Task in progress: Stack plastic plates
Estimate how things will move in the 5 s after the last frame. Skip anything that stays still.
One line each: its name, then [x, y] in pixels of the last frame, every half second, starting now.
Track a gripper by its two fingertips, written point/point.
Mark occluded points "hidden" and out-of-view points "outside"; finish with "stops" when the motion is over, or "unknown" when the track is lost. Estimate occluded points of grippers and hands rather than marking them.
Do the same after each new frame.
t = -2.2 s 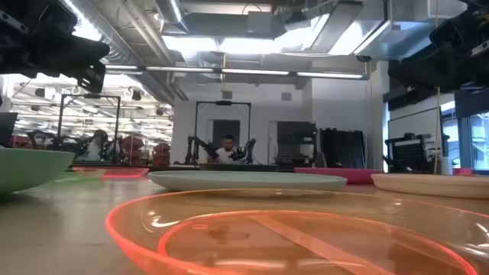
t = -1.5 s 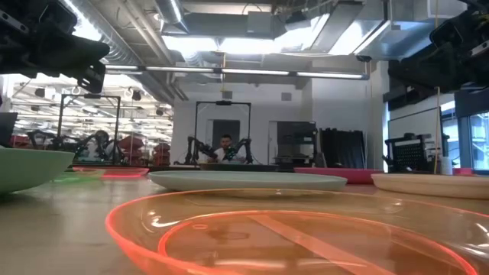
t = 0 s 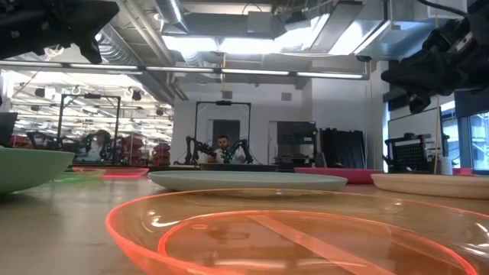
robot's left gripper: [116, 6]/[116, 6] outside outside outside outside outside outside stops
robot's right gripper: [383, 78]/[383, 78] [382, 65]/[382, 65] [375, 23]/[374, 23] outside [432, 20]/[431, 21] outside/[463, 101] outside/[471, 136] outside/[484, 169] outside outside [487, 108]/[487, 108]

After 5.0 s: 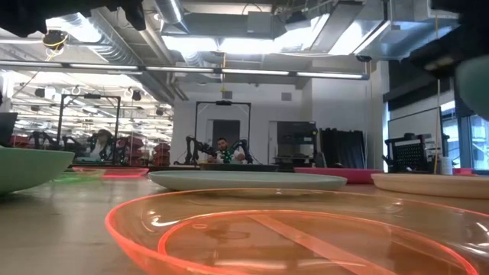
dark teal plate: [481, 86] [397, 101] [313, 117] [257, 139] [252, 156] [252, 164] stops
robot's left gripper: outside outside outside outside outside outside outside outside [196, 57]/[192, 50] [93, 96]/[77, 89] [75, 128]/[60, 127]
robot's right gripper: [487, 108]/[487, 108] [374, 96]/[374, 96] [310, 98]/[310, 98] [289, 129]/[289, 129] [282, 145]/[282, 145] [279, 143]/[284, 145] [285, 128]/[285, 129] [339, 109]/[329, 110] [337, 106]/[328, 107] [334, 107]/[326, 109] [323, 131]/[316, 130]

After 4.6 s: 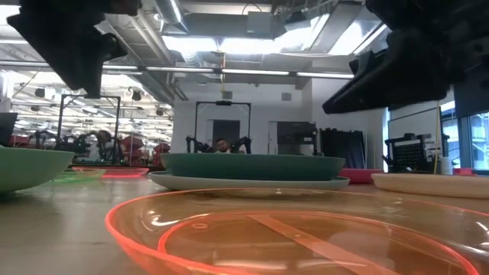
light green plate: [23, 170] [27, 169] [31, 168] [38, 163] [53, 142] [145, 81] [243, 94] [251, 131] [248, 147] [249, 149] [249, 152]
robot's left gripper: [95, 97]/[80, 91] [75, 135]/[59, 134] [72, 168]/[57, 169] [54, 175]/[52, 174] [77, 134]/[76, 133] [172, 74]/[172, 73] [209, 76]/[210, 75] [218, 109]/[219, 108] [217, 136]/[217, 136] [217, 137]/[219, 136] [226, 96]/[230, 93]
robot's right gripper: [334, 112]/[326, 113] [320, 133]/[313, 132] [319, 134]/[312, 133] [319, 134]/[312, 133] [319, 134]/[312, 133] [320, 129]/[313, 128] [363, 26]/[354, 32] [370, 25]/[361, 31] [366, 36]/[359, 41] stops

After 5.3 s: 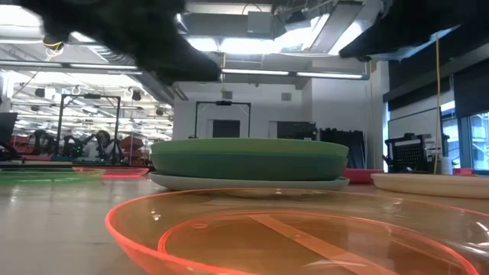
magenta plate: [338, 176] [338, 176] [338, 176] [338, 176] [332, 169] [302, 134] [279, 110] [265, 119] [262, 137] hidden hidden
robot's left gripper: [219, 77]/[218, 71] [188, 83]/[183, 76] [192, 82]/[188, 75] [191, 82]/[188, 75] [191, 82]/[188, 75] [191, 82]/[188, 75] [191, 81]/[188, 74] stops
robot's right gripper: [343, 55]/[340, 57] [323, 116]/[324, 115] [330, 169]/[332, 166] [332, 182]/[334, 178] [333, 180]/[333, 179] [313, 141]/[313, 140] [282, 85]/[281, 86] [279, 108]/[278, 108] [279, 134]/[277, 134] [276, 120]/[271, 117] [280, 108]/[278, 97]

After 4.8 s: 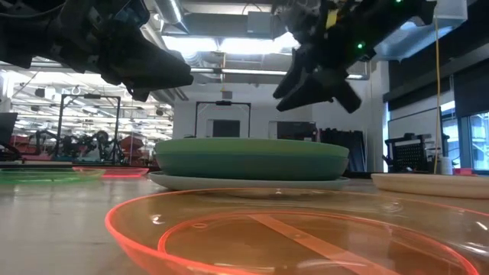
black plate: hidden hidden hidden hidden hidden hidden hidden hidden hidden [246, 119] [248, 128]
robot's left gripper: [193, 79]/[190, 72] [193, 79]/[190, 72] [193, 80]/[190, 73] [192, 84]/[189, 77] [193, 86]/[192, 80] [193, 86]/[192, 80] [193, 88]/[191, 82] [193, 88]/[191, 82] [193, 88]/[191, 82] [181, 38]/[176, 28] [171, 20]/[165, 9]
robot's right gripper: [279, 109]/[276, 98] [281, 127]/[279, 119] [283, 137]/[281, 133] [272, 158]/[271, 154] [272, 173]/[270, 167] [268, 170]/[267, 166] [270, 171]/[270, 170] [269, 158]/[269, 157] [259, 106]/[259, 106] [268, 101]/[268, 101] [287, 127]/[287, 127]

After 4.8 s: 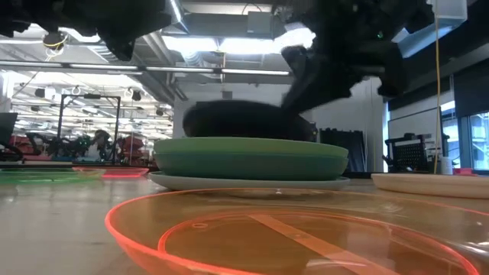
black plate: [248, 126] [249, 131] [249, 137] hidden hidden hidden hidden hidden hidden hidden hidden
beige plate: [440, 186] [440, 186] [440, 186] [440, 186] [440, 186] [440, 186] [440, 186] [430, 182] [386, 153] [331, 118] [304, 121]
robot's left gripper: [170, 17]/[164, 5] [171, 22]/[165, 10] [171, 22]/[165, 10] [171, 22]/[165, 10] [170, 26]/[164, 15] [170, 27]/[164, 15] [170, 27]/[164, 15] [170, 27]/[165, 16] [172, 29]/[167, 18] [171, 33]/[166, 22] [171, 33]/[166, 22]
robot's right gripper: [282, 114]/[282, 114] [289, 141]/[288, 141] [284, 132]/[283, 132] [283, 116]/[273, 115] [358, 117]/[345, 121] [423, 158]/[414, 155] [439, 186]/[432, 180] [444, 193]/[443, 193] [403, 149]/[402, 148] [337, 104]/[337, 104] [284, 89]/[283, 89]

